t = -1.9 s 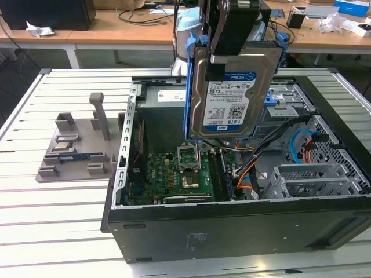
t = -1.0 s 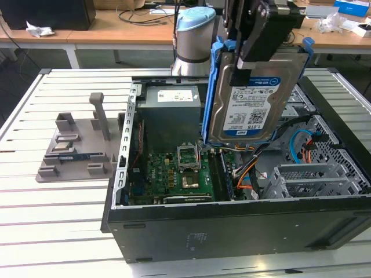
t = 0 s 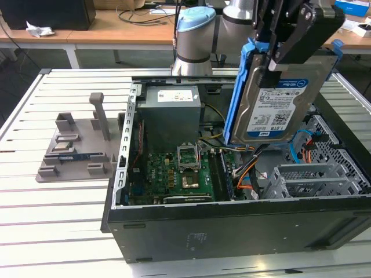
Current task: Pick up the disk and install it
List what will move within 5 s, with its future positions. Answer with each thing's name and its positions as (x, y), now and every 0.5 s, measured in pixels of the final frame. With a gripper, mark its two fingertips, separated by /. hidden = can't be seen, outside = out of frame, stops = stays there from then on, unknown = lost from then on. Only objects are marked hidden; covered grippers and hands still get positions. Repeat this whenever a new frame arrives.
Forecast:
hard drive in blue caddy: (279, 96) (291, 100) (300, 104) (309, 108) (316, 109) (323, 112) (329, 114) (335, 117) (341, 119) (345, 121) (348, 124)
black two-finger gripper: (267, 87)/(265, 81) (280, 92)/(278, 85) (290, 96)/(288, 89) (300, 101)/(297, 94) (307, 103)/(305, 96) (315, 106)/(312, 99) (322, 108)/(319, 101) (330, 110)/(326, 103) (337, 112)/(334, 106) (341, 115)/(338, 108) (345, 117)/(341, 110)

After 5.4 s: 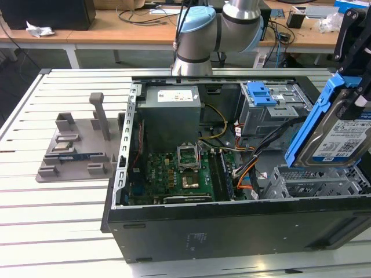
hard drive in blue caddy: (351, 125) (350, 125) (348, 128) (345, 132) (343, 135) (340, 139) (338, 142) (336, 145) (333, 148) (331, 152) (328, 155)
black two-finger gripper: (347, 119)/(344, 112) (347, 119)/(343, 112) (344, 122)/(341, 115) (341, 127)/(337, 120) (338, 131)/(335, 124) (336, 134)/(333, 127) (333, 138)/(330, 131) (331, 141)/(328, 134) (328, 145)/(326, 138) (326, 148)/(323, 141) (323, 151)/(320, 144)

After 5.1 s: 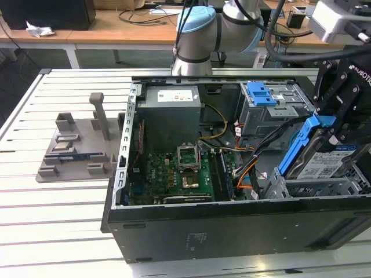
hard drive in blue caddy: (328, 155) (326, 157) (324, 159) (322, 162) (306, 181) (303, 185) stops
black two-finger gripper: (323, 152)/(320, 145) (321, 154)/(318, 147) (320, 156)/(317, 149) (318, 158)/(315, 151) (319, 159)/(310, 141) (318, 158)/(309, 142) (316, 155)/(311, 147) (319, 152)/(314, 145) (322, 149)/(318, 143) (325, 146)/(321, 142) (328, 146)/(324, 141)

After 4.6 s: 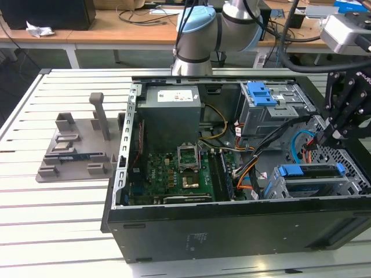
black two-finger gripper: (325, 145)/(322, 141) (328, 146)/(325, 141) (331, 146)/(328, 141) (333, 147)/(329, 140) (334, 147)/(327, 137) (334, 147)/(326, 134) (335, 147)/(325, 131) (334, 148)/(323, 129) (330, 148)/(320, 131) (327, 147)/(319, 134) (325, 146)/(319, 138)

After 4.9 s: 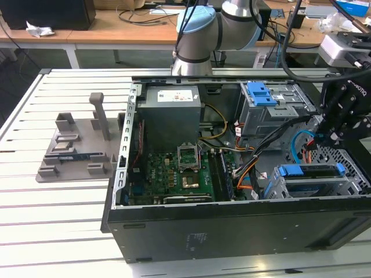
black power connector with orange and red wires: (311, 147) (313, 145) (316, 144) (319, 142) (323, 148) (325, 154) (325, 159) (324, 160) (324, 161) (323, 163) (323, 165)
black two-finger gripper: (325, 146)/(319, 138) (325, 146)/(320, 139) (324, 146)/(320, 140) (324, 146)/(321, 141) (327, 153)/(323, 148) (328, 159)/(324, 154) (327, 164)/(323, 160) (326, 165)/(323, 161) (326, 167)/(322, 162) stops

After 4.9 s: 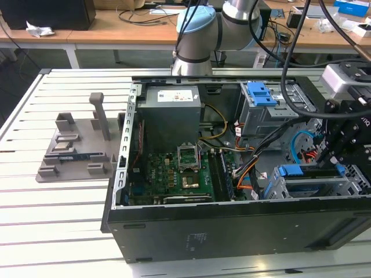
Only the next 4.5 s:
black two-finger gripper: (324, 169)/(321, 164) (327, 165)/(323, 159) (331, 162)/(325, 154) (334, 159)/(327, 149) (337, 156)/(330, 146) (339, 152)/(333, 144) (341, 148)/(336, 141) (343, 145)/(339, 139) (345, 146)/(337, 137) (347, 148)/(336, 135)

